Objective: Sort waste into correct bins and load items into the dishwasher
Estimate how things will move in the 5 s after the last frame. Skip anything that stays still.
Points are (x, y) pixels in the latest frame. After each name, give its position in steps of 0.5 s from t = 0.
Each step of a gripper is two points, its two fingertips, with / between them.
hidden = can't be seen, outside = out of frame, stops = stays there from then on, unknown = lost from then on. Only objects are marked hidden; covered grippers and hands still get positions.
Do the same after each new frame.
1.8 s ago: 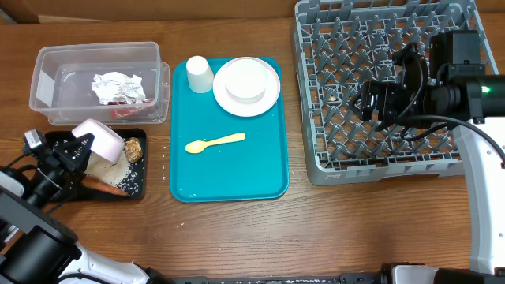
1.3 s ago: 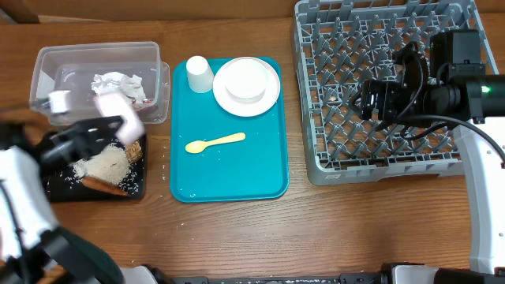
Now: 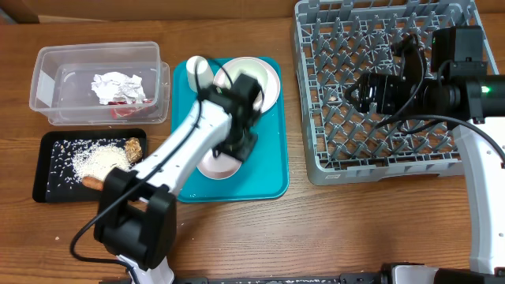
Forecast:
pink bowl: (219, 158) (219, 157) (219, 157) (219, 155) (229, 136) (270, 73) (328, 22) (342, 14) (350, 13) (341, 15) (321, 33)
robot's left gripper: (227, 145)/(243, 151) (140, 81)/(171, 77) (139, 84)/(170, 80) (137, 85)/(169, 80) (132, 85)/(174, 80) stops
robot's right gripper: (344, 93)/(380, 96) (269, 100)/(302, 99) (235, 145)/(258, 144) (238, 150)/(250, 149) (247, 153)/(248, 153) (315, 69)/(315, 69) (362, 12)/(362, 12) (355, 22)/(355, 22) (359, 20)/(359, 20) (351, 25)/(351, 25) (315, 48)/(339, 39)

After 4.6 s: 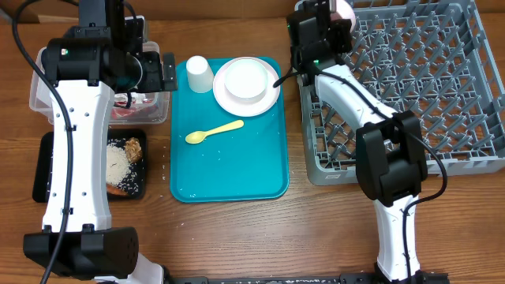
pink bowl: (339, 16) (316, 37) (318, 40) (318, 40) (318, 40) (318, 40) hidden hidden (318, 40) stops
white bowl: (245, 80) (245, 80) (245, 80) (245, 80) (245, 80) (245, 85) (279, 44) (366, 53) (368, 63) (356, 67) (344, 74)
robot's right gripper: (347, 27)/(349, 27) (315, 50)/(339, 40) (277, 70)/(315, 56) (255, 71)/(270, 72) (259, 91)/(273, 95) (266, 94)/(266, 94) (320, 51)/(320, 51) (381, 66)/(381, 66) (376, 69)/(376, 69) (370, 76)/(370, 76) (354, 83)/(354, 83)

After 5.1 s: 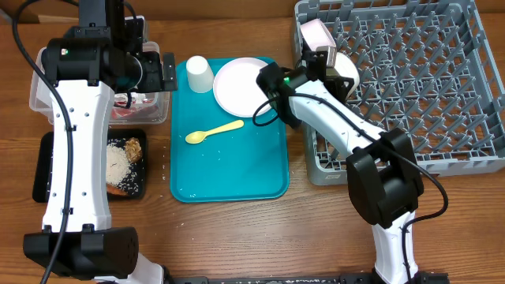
white bowl: (342, 75) (330, 92) (327, 100) stops
pale pink plate: (246, 87) (246, 87) (246, 87) (246, 87) (246, 87) (246, 90) (243, 103) (241, 106) (269, 71) (366, 24) (393, 30)
yellow spoon: (214, 132) (214, 132) (214, 132) (214, 132) (214, 132) (214, 133) (214, 139) (213, 145) stops
robot's right gripper: (352, 85)/(352, 85) (321, 95)/(341, 92) (266, 77)/(297, 76) (245, 98)/(264, 100) (251, 104)/(267, 111) (259, 111)/(272, 118) (267, 122)/(269, 123) (273, 124)/(274, 124) (312, 74)/(312, 74) (412, 39)/(412, 39) (413, 49)/(413, 49)

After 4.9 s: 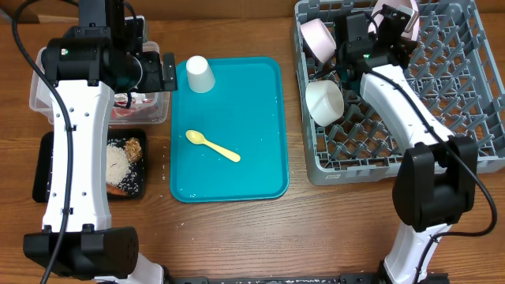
pale pink plate: (393, 28) (393, 39) (390, 46) stops
white cup: (200, 74) (200, 74) (200, 74) (200, 74) (200, 74) (200, 74) (200, 74) (200, 74) (200, 74) (205, 77) (212, 94)
robot's left gripper: (131, 82)/(175, 77) (131, 82)/(175, 77) (131, 82)/(175, 77) (131, 82)/(175, 77) (125, 96)/(168, 88) (82, 108)/(123, 88) (103, 67)/(140, 49) (193, 42)/(230, 51) (187, 59)/(221, 67) (194, 70)/(217, 75) (204, 90)/(225, 94)
robot's right gripper: (414, 48)/(414, 48) (412, 47)/(420, 51) (362, 39)/(403, 49) (253, 54)/(286, 57) (210, 69)/(238, 70) (190, 66)/(219, 63) (277, 25)/(316, 31) (330, 25)/(367, 38) (330, 33)/(368, 44) stops

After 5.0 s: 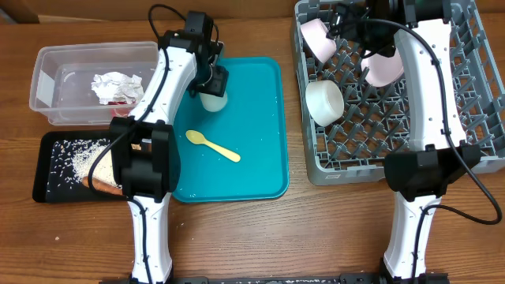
white cup: (212, 94) (247, 123) (247, 123) (247, 123) (248, 123) (250, 123) (278, 111) (312, 96) (340, 90) (357, 98) (374, 106)
robot's left gripper: (204, 90)/(225, 94) (229, 117)/(261, 125) (212, 81)/(251, 87) (145, 62)/(183, 48) stops
robot's right gripper: (328, 34)/(366, 45) (319, 40)/(358, 49) (311, 52)/(351, 59) (244, 116)/(280, 109) (233, 126)/(267, 116) (239, 118)/(264, 110) (243, 121)/(264, 115) (264, 90)/(288, 86) (352, 65)/(377, 70) (375, 82)/(398, 90) (365, 86)/(397, 98)

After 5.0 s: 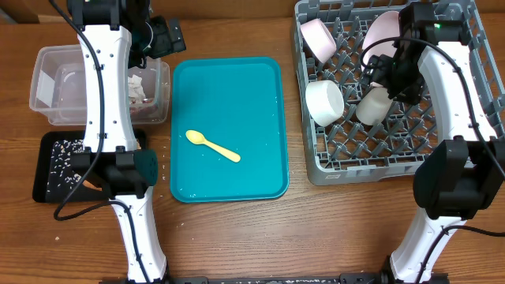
yellow spoon: (213, 146) (213, 146) (213, 146) (213, 146) (217, 146) (253, 128) (334, 82) (376, 99) (383, 123) (377, 135) (376, 136)
robot's right gripper: (365, 86)/(397, 98) (280, 84)/(314, 83) (205, 151)/(229, 135) (206, 152)/(226, 138) (216, 149)/(219, 147) (239, 138)/(239, 138) (338, 72)/(338, 72) (382, 100)/(382, 100) (386, 126)/(386, 126) (383, 110)/(394, 145) (387, 67)/(432, 96)

